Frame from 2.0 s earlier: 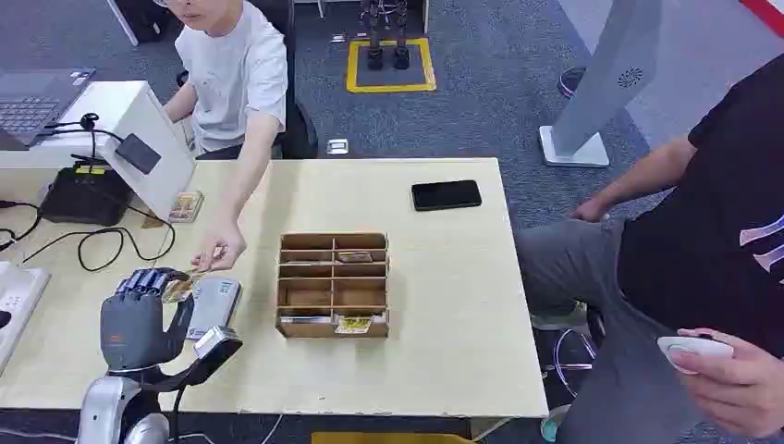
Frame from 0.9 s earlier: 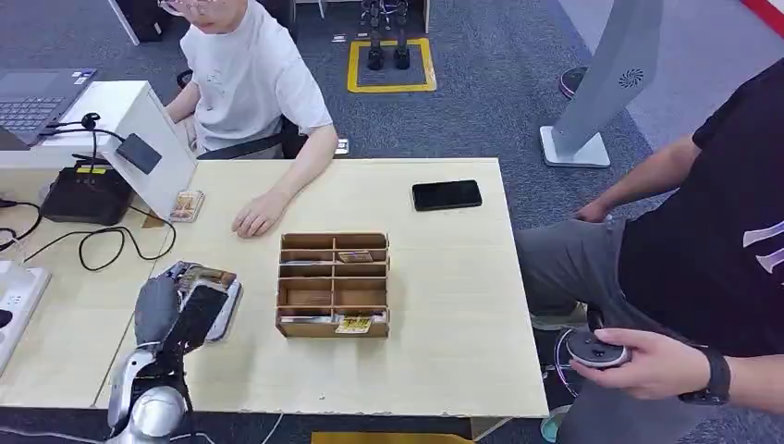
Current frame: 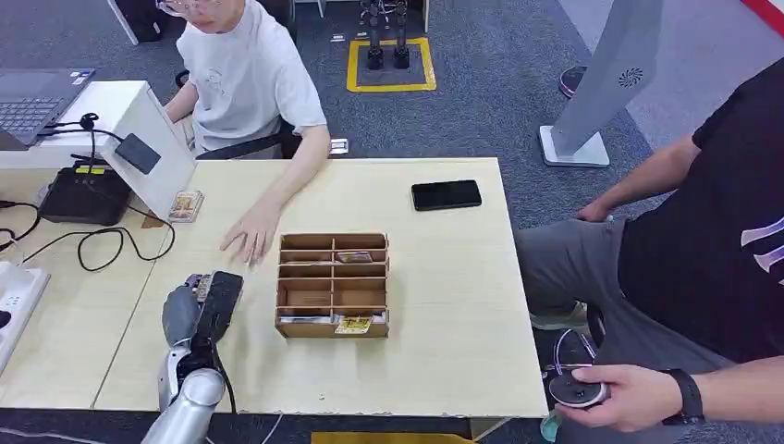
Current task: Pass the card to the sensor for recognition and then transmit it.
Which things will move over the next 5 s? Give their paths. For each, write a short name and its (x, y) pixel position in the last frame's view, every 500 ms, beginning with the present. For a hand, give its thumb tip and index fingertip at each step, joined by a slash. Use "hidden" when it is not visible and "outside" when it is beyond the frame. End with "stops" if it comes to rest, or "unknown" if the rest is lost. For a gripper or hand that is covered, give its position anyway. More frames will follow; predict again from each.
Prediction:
brown and gold card: (216, 286) (220, 288) (205, 279) (196, 278) (197, 289) (198, 300) (192, 298) (176, 278) (159, 258) (154, 237) (166, 215)
grey card reader: (211, 308) (212, 308) (227, 310) (229, 311) stops
white handheld controller: (579, 390) (606, 391) (622, 404) (624, 410) (614, 409) (603, 407) (599, 394) (606, 365) (612, 336) (613, 316) (605, 310)
five-fingered robot hand: (206, 288)/(202, 277) (207, 293)/(203, 283) (188, 281)/(184, 272) (182, 279)/(177, 269) (185, 290)/(180, 280) (189, 301)/(184, 290) (185, 300)/(179, 289) (168, 280)/(159, 271) (152, 260)/(140, 253) (148, 239)/(136, 232) (161, 218)/(154, 209)
right hand of person in white: (222, 248)/(232, 260) (208, 272)/(229, 294) (220, 273)/(251, 290) (219, 278)/(256, 293) (219, 279)/(255, 297) (218, 281)/(254, 300) (220, 278)/(252, 296) (225, 267)/(248, 282) (231, 257)/(245, 268) (225, 238)/(233, 251) (202, 207)/(209, 227)
right hand of person in black: (573, 373)/(556, 407) (604, 372)/(577, 406) (619, 385)/(592, 417) (620, 393)/(594, 423) (608, 391)/(586, 421) (595, 390)/(577, 420) (590, 376)/(574, 406) (596, 345)/(580, 373) (602, 314)/(585, 339) (605, 294)/(585, 316) (603, 288)/(578, 308)

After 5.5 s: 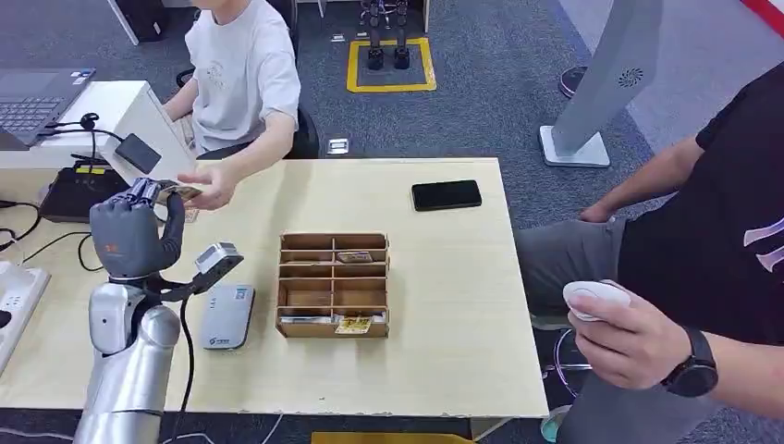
brown and gold card: (178, 193) (180, 194) (195, 200) (187, 199) (185, 196) (184, 196) (185, 196) (186, 196) (185, 200) stops
white handheld controller: (598, 303) (627, 309) (684, 275) (739, 257) (725, 254) (681, 270) (669, 278) (667, 283) (661, 288) (644, 297) (629, 303)
thin dark smartphone: hidden hidden hidden (132, 50) (143, 38) (146, 34) (146, 32) (146, 31) (146, 32) (146, 38) (144, 46)
five-fingered robot hand: (175, 196)/(173, 185) (178, 196)/(175, 185) (195, 211)/(130, 148) (252, 280)/(233, 206) (278, 347)/(298, 278) (292, 358)/(318, 294) (300, 363)/(323, 297) (308, 363)/(324, 294) (309, 360)/(319, 289) stops
right hand of person in white: (179, 177)/(185, 204) (200, 193)/(196, 201) (218, 197)/(213, 205) (202, 194)/(198, 203) (198, 194)/(196, 204) (197, 194)/(196, 204) (197, 194)/(196, 205) (196, 193)/(194, 204) (195, 189)/(190, 199) (190, 183)/(186, 192) (186, 184)/(181, 191)
left hand of person in white: outside outside (152, 87)/(146, 94) (143, 52)/(127, 58) (153, 32)/(132, 40) (153, 27)/(132, 44) (154, 31)/(134, 42) (154, 29)/(134, 40) (154, 27)/(134, 41) (151, 33)/(134, 43) (148, 43)/(133, 48)
right hand of person in black: (601, 283)/(571, 300) (636, 293)/(595, 307) (681, 261)/(648, 267) (735, 244)/(702, 250) (725, 243)/(691, 248) (688, 260)/(653, 266) (684, 270)/(639, 276) (678, 272)/(637, 280) (671, 276)/(630, 284) (653, 285)/(614, 294) (637, 291)/(601, 302)

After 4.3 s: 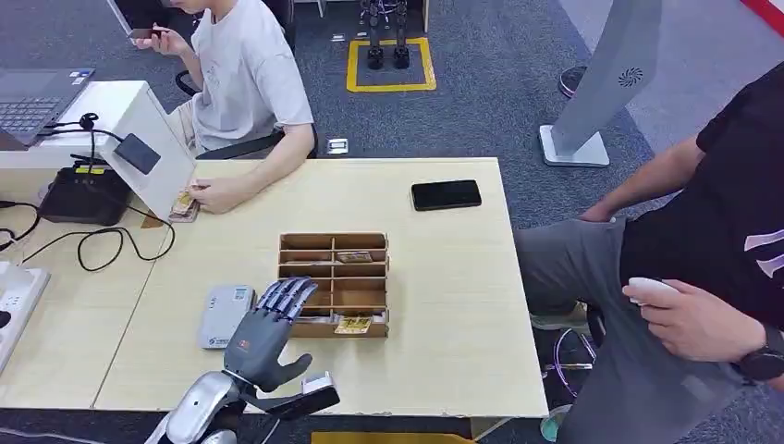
white handheld controller: (654, 293) (628, 303) (630, 304) (634, 300) (637, 296) (640, 293) (642, 291) (633, 300) stops
five-fingered robot hand: (309, 357)/(315, 286) (309, 358)/(312, 287) (312, 367)/(317, 299) (311, 363)/(314, 295) (310, 359)/(311, 291) (310, 355)/(309, 287) (311, 351)/(309, 282) (307, 350)/(305, 280) (305, 345)/(301, 276) (307, 346)/(302, 275) (303, 336)/(306, 309)
left hand of person in white: (154, 27)/(134, 42) (146, 43)/(134, 44) (152, 44)/(131, 53) (156, 38)/(136, 43) (160, 32)/(141, 34) (162, 32)/(142, 36) (163, 34)/(141, 42) (163, 34)/(141, 42) (160, 35)/(140, 43) stops
right hand of person in black: (664, 281)/(624, 289) (637, 291)/(600, 302) (637, 292)/(601, 303) (641, 288)/(605, 298) (645, 284)/(609, 294) (648, 282)/(612, 291) (652, 280)/(614, 289) (642, 287)/(605, 298) stops

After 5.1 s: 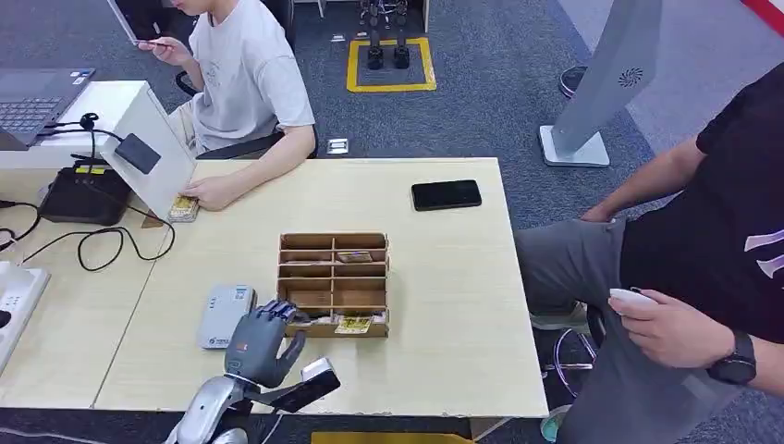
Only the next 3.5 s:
yellow patterned card: (306, 320) (256, 286) (207, 251) (157, 217) (152, 191) (153, 182) (175, 196) (180, 202)
white handheld controller: (633, 303) (678, 286) (723, 269) (768, 253) (688, 279) (669, 300) hidden hidden
five-fingered robot hand: (301, 334)/(307, 318) (256, 296)/(261, 282) (211, 259)/(214, 247) (165, 222)/(168, 211) (158, 196)/(160, 183) (157, 185)/(157, 170) (139, 221)/(116, 156) outside
right hand of person in white: (185, 185)/(180, 193) (179, 156)/(172, 159) (173, 127)/(163, 126) (167, 98)/(154, 92) (163, 152)/(170, 173) (166, 180)/(166, 198) (182, 189)/(183, 203) (180, 200)/(181, 217)
left hand of person in white: (157, 40)/(138, 47) (167, 61)/(151, 66) (177, 82)/(163, 85) (187, 103)/(175, 104) outside outside outside outside
right hand of person in black: (642, 291)/(610, 302) (679, 277)/(660, 296) (717, 263)/(710, 290) (755, 249)/(760, 285) (696, 267)/(660, 288) (687, 284)/(633, 296) outside outside

